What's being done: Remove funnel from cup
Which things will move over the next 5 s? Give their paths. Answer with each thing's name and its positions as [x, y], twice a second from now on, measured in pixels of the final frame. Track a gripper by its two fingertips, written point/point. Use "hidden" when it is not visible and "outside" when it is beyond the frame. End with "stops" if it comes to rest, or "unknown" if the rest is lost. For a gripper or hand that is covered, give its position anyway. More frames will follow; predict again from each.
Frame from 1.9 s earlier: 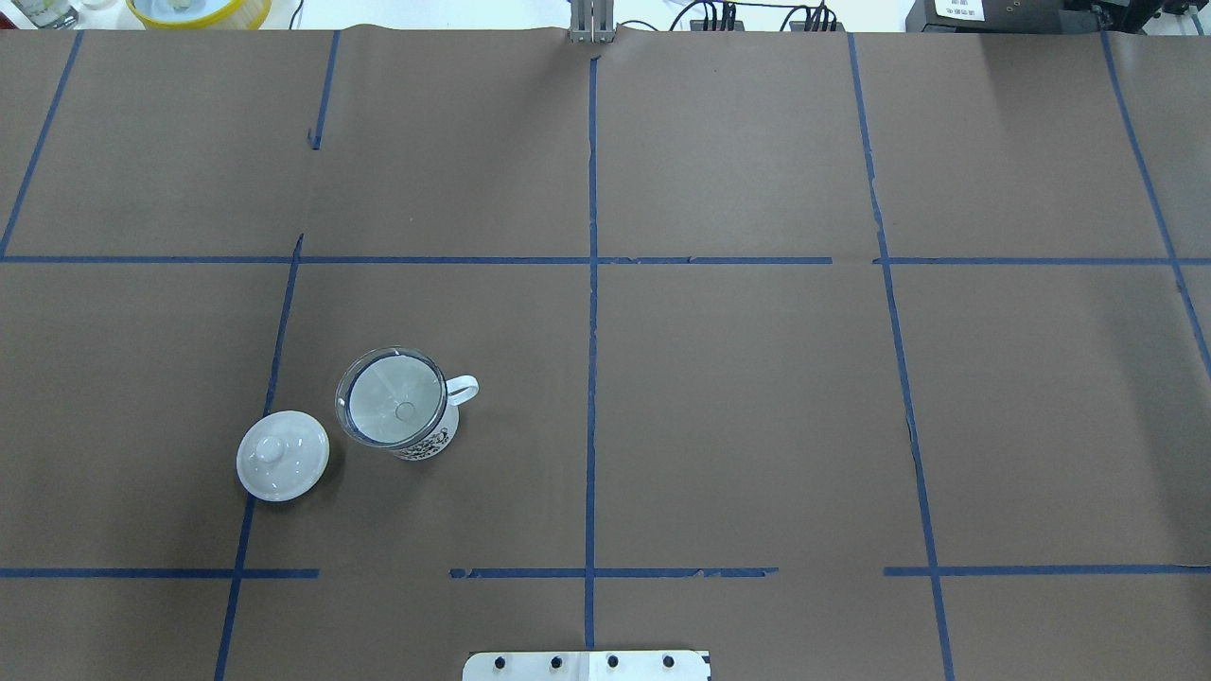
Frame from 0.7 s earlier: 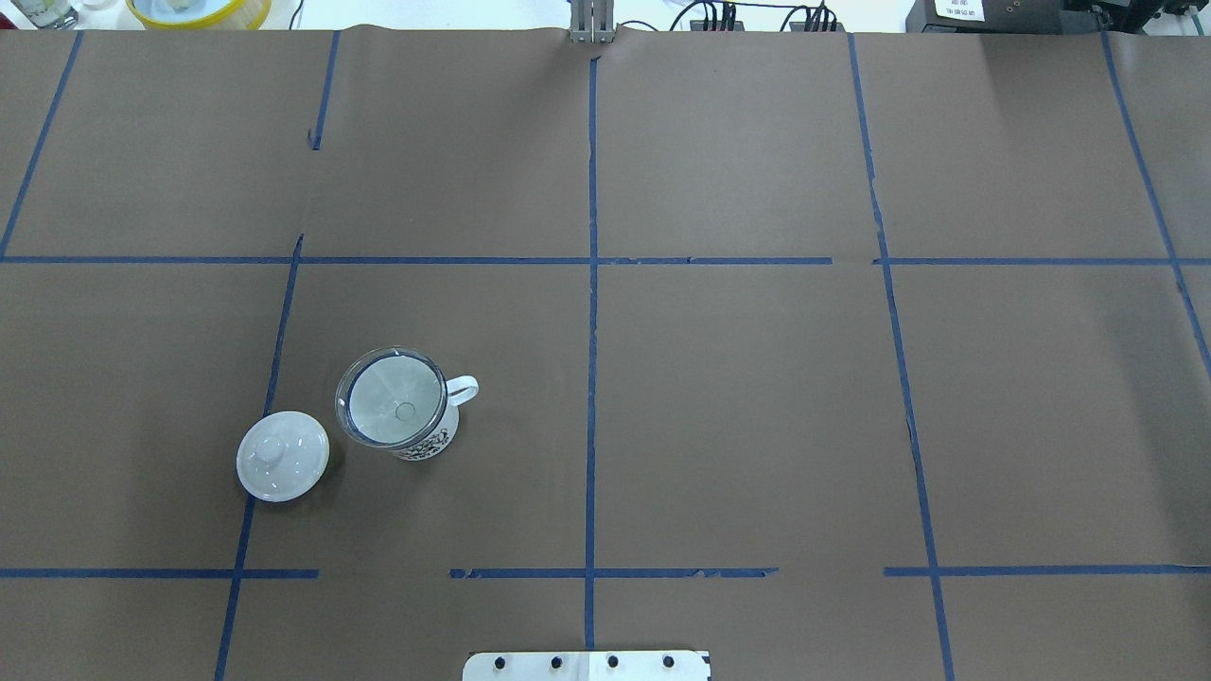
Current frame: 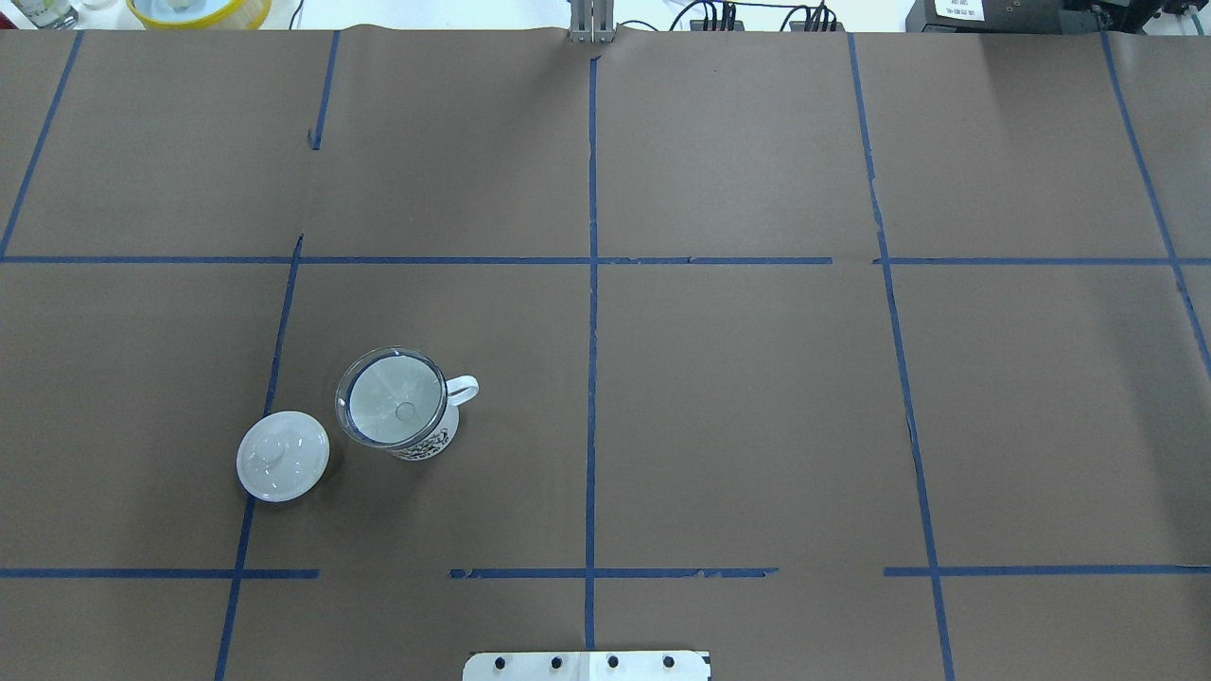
clear glass funnel: [392, 399] [392, 399] [392, 399] [392, 399] [381, 382] [365, 356] [349, 330] [355, 280] [376, 216] [393, 161] [388, 162]
robot's left gripper: [22, 161]/[94, 166] [284, 252]/[358, 235] [393, 359]/[469, 341] [407, 390]/[479, 375] [427, 391]/[448, 388] [431, 371]/[434, 371] [394, 296]/[397, 295] [429, 169]/[431, 167] [407, 121]/[408, 118] [388, 121]/[389, 119] [381, 128]/[384, 111]

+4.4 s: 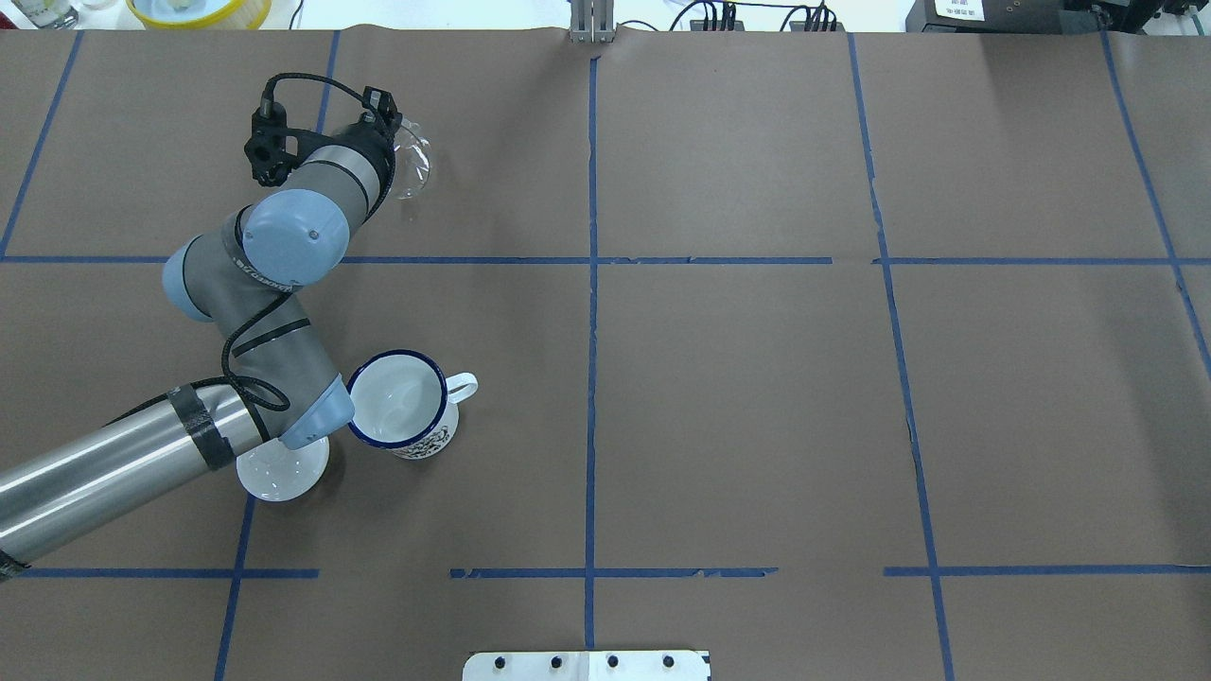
robot's left gripper: [389, 121]/[390, 118] [382, 124]/[383, 115] [380, 141]/[400, 84] [345, 195]/[398, 154] [230, 280]/[311, 266] [182, 394]/[263, 385] [203, 434]/[280, 428] [232, 441]/[306, 437] [243, 452]/[314, 448] [245, 454]/[309, 451] [256, 456]/[297, 454]

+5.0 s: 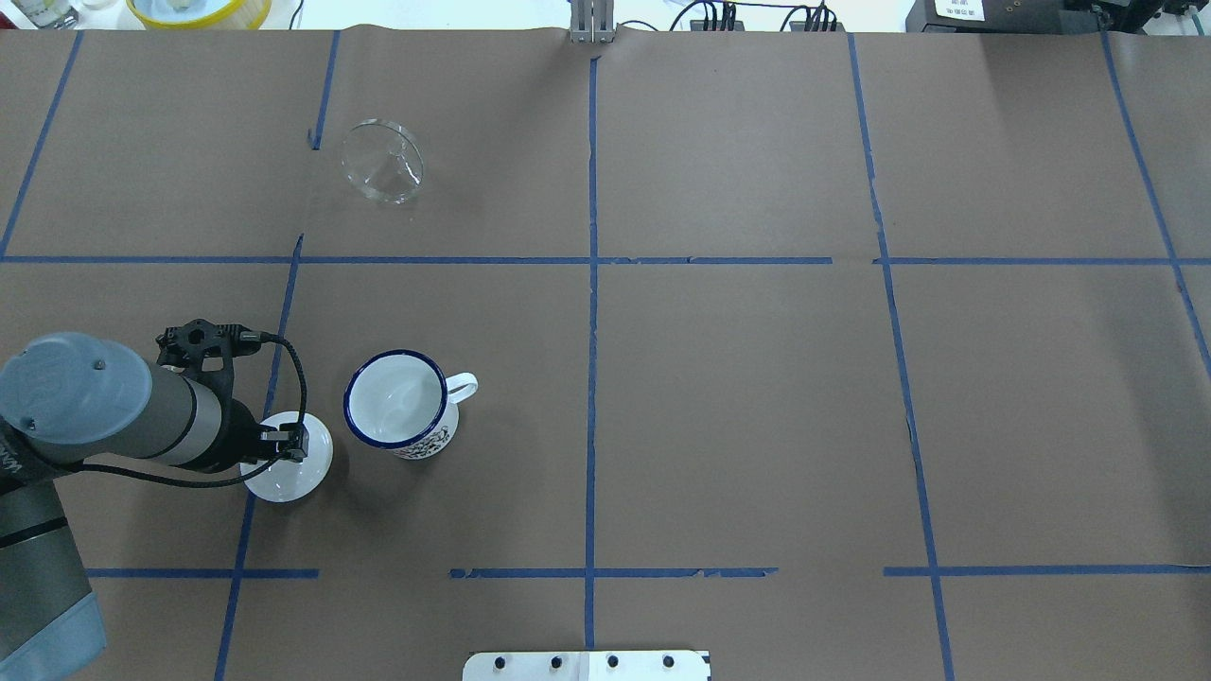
white round lid: [286, 456] [271, 455] [257, 453] [240, 450] [275, 421] [356, 391] [382, 386] [387, 389] stops
robot's left gripper: [256, 456]/[297, 454] [260, 456]/[292, 454] [255, 451]/[284, 449] [196, 449]/[227, 447] [246, 414]/[280, 410] [339, 384]/[372, 379] [358, 379]/[390, 374] [361, 380]/[392, 375] [366, 390]/[398, 385] stops

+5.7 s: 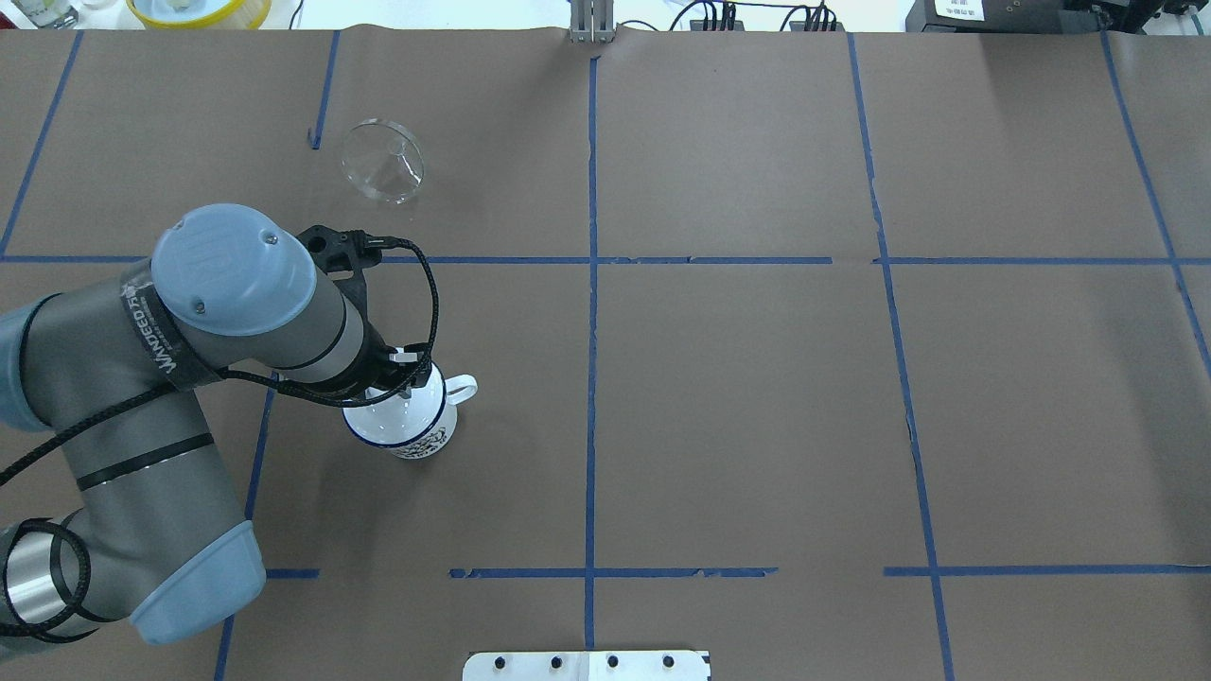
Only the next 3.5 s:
robot's left gripper: [361, 395]/[405, 389] [331, 384]/[415, 375] [199, 287]/[285, 295] outside outside outside outside outside

